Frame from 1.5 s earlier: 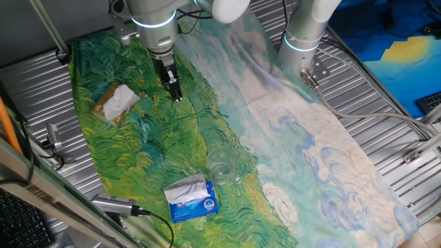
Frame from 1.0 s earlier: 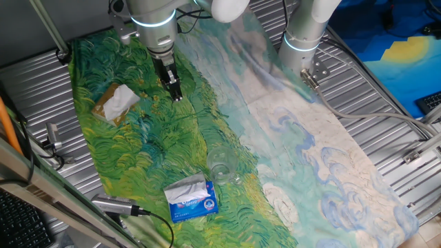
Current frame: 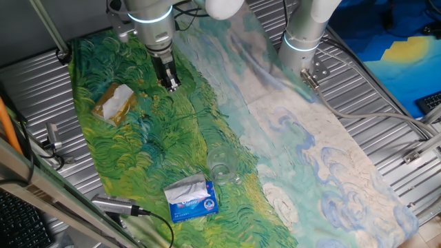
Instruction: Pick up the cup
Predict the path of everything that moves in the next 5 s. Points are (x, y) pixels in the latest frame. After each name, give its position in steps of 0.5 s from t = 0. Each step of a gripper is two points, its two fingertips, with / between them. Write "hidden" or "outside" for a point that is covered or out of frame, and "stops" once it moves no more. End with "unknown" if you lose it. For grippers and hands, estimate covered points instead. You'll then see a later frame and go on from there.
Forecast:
gripper: (171, 91)/(171, 91) (171, 91)/(171, 91) (168, 85)/(168, 85) (172, 92)/(172, 92) (180, 107)/(180, 107) (183, 110)/(183, 110) (183, 110)/(183, 110) (183, 110)/(183, 110) (183, 110)/(183, 110) (197, 124)/(196, 123) (212, 141)/(201, 133)

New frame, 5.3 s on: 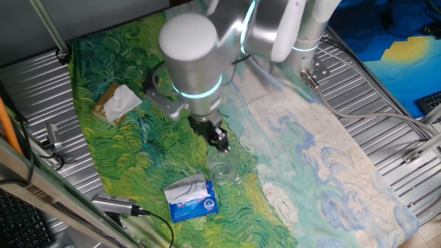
gripper: (217, 147)/(203, 135) (224, 157)/(205, 141) (229, 162)/(204, 142) (231, 165)/(207, 145) (233, 167)/(209, 146) (234, 169)/(210, 148) stops

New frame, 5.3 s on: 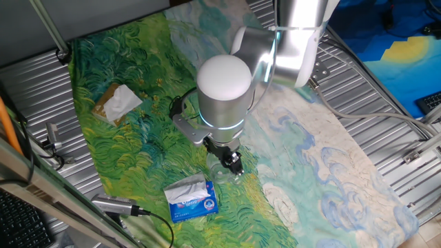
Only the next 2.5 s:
clear glass cup: (223, 165) (219, 158) (208, 138) (200, 118) (198, 106) (197, 93)
gripper: (233, 171)/(212, 150) (230, 163)/(209, 143) (218, 141)/(197, 122) (208, 114)/(186, 97) (207, 94)/(183, 77) (207, 89)/(183, 73)

